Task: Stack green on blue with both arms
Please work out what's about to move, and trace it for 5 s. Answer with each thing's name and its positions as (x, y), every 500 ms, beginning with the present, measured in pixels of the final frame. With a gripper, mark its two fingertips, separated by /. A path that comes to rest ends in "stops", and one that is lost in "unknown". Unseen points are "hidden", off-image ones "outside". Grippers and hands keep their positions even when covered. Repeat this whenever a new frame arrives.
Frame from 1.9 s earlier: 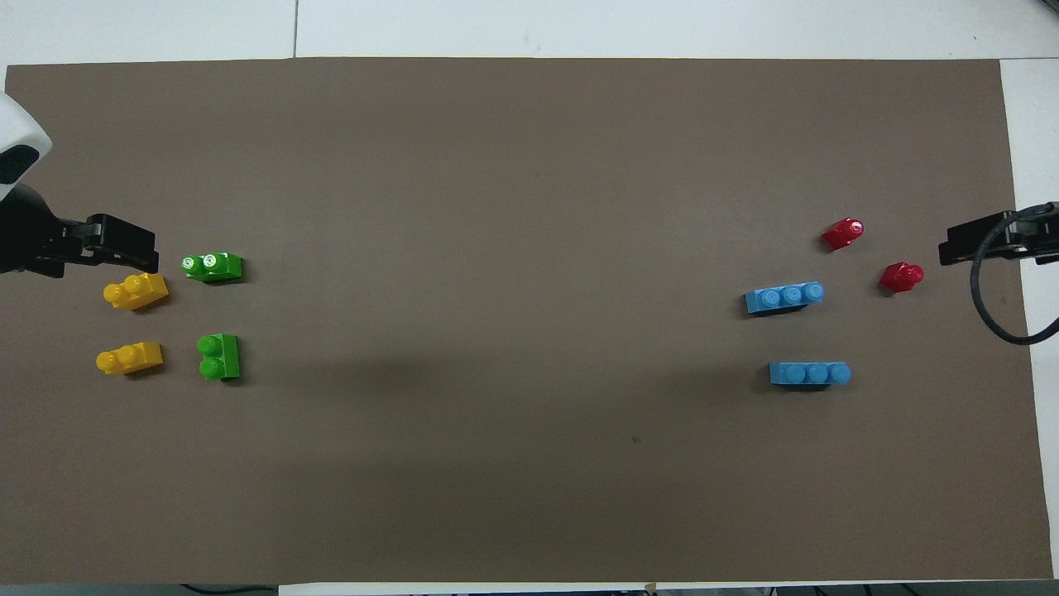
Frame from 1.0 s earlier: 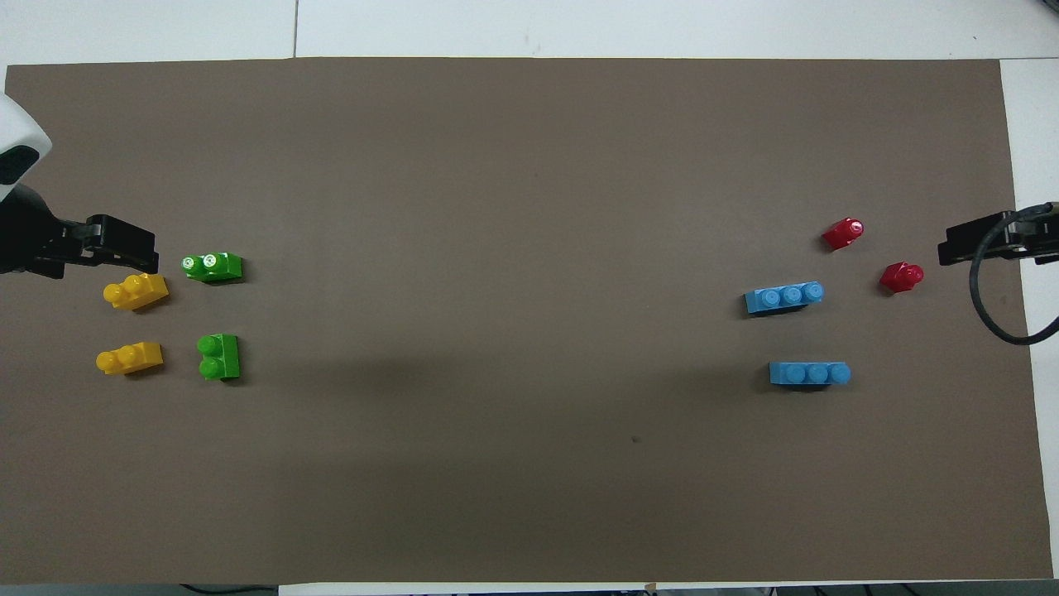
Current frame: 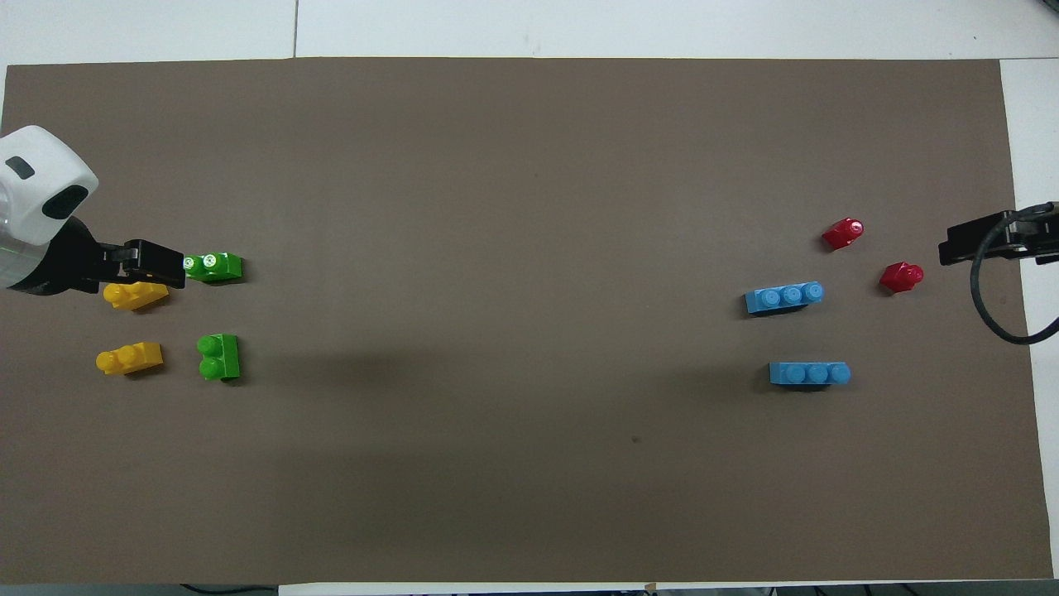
green two-stud brick: (218, 356) (218, 356) (218, 356) (218, 356) (218, 356) (218, 356) (218, 356) (216, 351) (203, 331) (207, 325) (209, 323)
robot's left gripper: (172, 277)/(90, 282) (173, 288)/(95, 293) (191, 308)/(120, 315) (210, 330)/(145, 339) (228, 339)/(168, 350) (239, 341)/(180, 352) (234, 346)/(203, 352) (226, 340)/(204, 344) (213, 318)/(189, 322) (218, 313)/(195, 318) (220, 310)/(196, 316)
robot's right gripper: (1039, 252)/(949, 252) (1033, 274)/(949, 232) (952, 291)/(913, 215) (907, 287)/(883, 215) (860, 297)/(840, 232) (841, 307)/(823, 245) (830, 316)/(812, 256) (815, 319)/(798, 261) (810, 323)/(792, 267) (809, 323)/(793, 268) (796, 308)/(789, 279)

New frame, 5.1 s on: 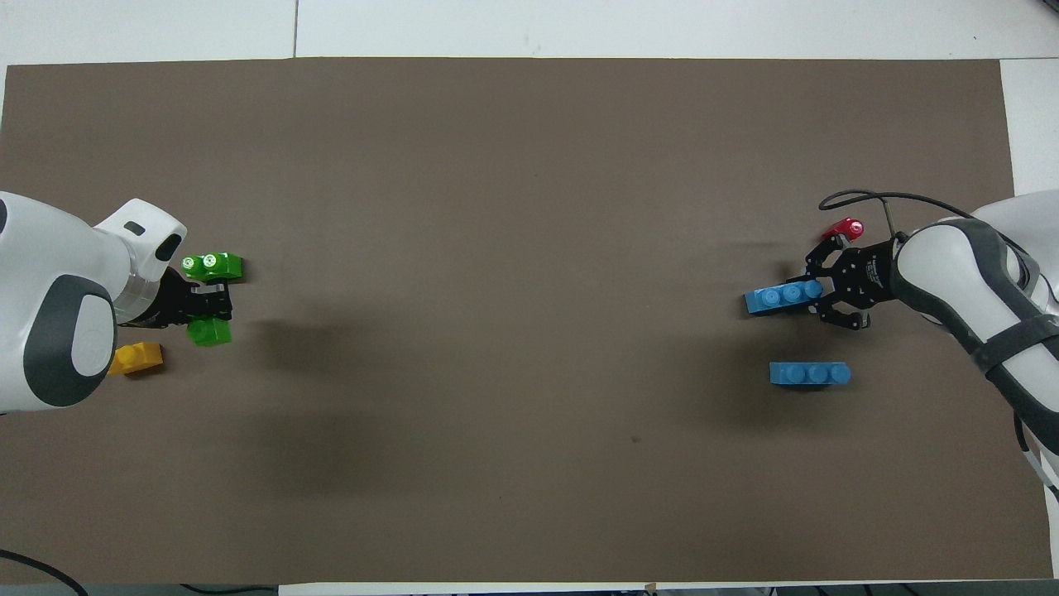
green two-stud brick: (209, 323) (209, 323) (220, 322) (252, 317) (292, 302) (349, 282) (396, 286) (424, 284) (447, 287) (452, 291) (454, 297)
blue three-stud brick: (784, 296) (748, 261) (623, 254) (501, 281) (479, 293) (477, 308) stops
robot's left gripper: (221, 310)/(197, 316) (221, 310)/(198, 316) (225, 307)/(202, 316) (262, 298)/(241, 312) (294, 286)/(281, 307) (338, 264)/(332, 288) (384, 264)/(383, 288) (421, 275)/(421, 299) (446, 276)/(447, 298) stops
robot's right gripper: (795, 305)/(789, 281) (779, 260)/(774, 237) (618, 268)/(615, 244) (516, 294)/(517, 271) (491, 307)/(493, 285) (489, 321)/(491, 300) stops

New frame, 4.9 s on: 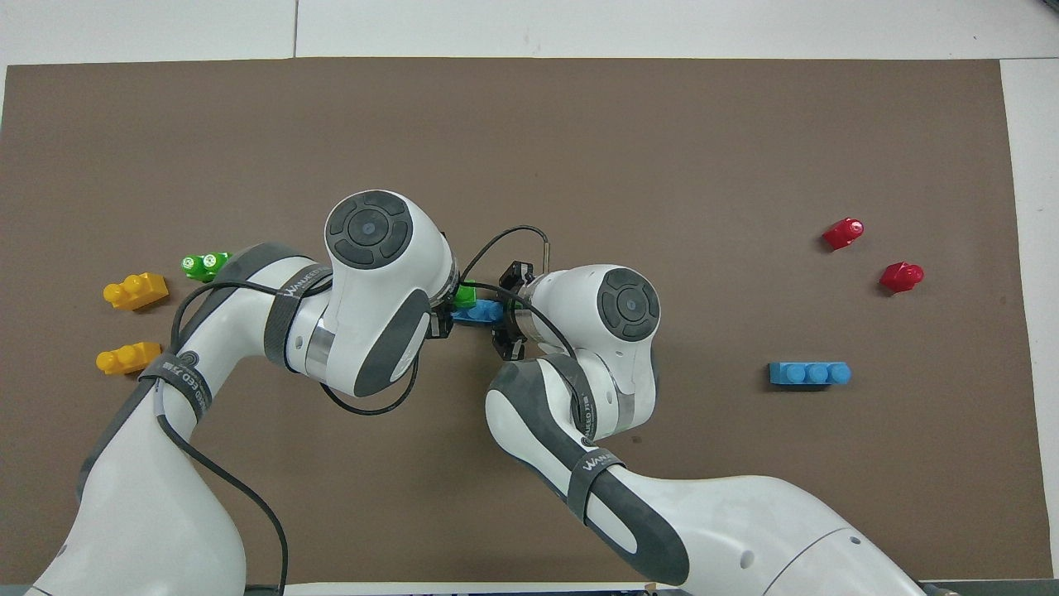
robot's left gripper: (446, 282)/(446, 304) (457, 286)/(458, 308) (454, 289)/(454, 311) (452, 289)/(451, 311) (457, 295)/(455, 317) (444, 279)/(440, 325) (374, 252)/(347, 317) (235, 255)/(181, 312) (171, 296)/(91, 326) (154, 292)/(72, 313) (166, 283)/(83, 302)
robot's right gripper: (490, 321)/(492, 300) (490, 321)/(492, 300) (490, 322)/(492, 300) (490, 321)/(492, 300) (489, 322)/(491, 301) (489, 322)/(491, 301) (503, 331)/(509, 281) (554, 288)/(561, 226) (671, 255)/(633, 203) (834, 233)/(765, 210) (951, 256)/(866, 248)

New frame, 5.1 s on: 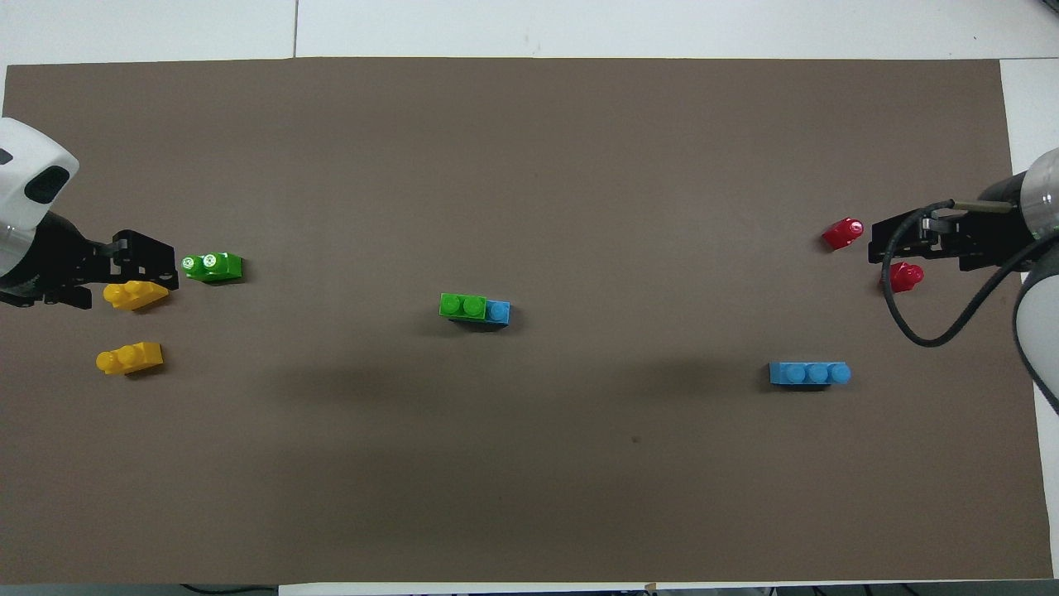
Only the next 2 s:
robot's left gripper: (165, 279)/(82, 298) (165, 275)/(82, 288) (161, 275)/(77, 286) (153, 264)/(66, 274) (145, 258)/(56, 267)
robot's right gripper: (959, 258)/(874, 251) (986, 262)/(899, 255) stops

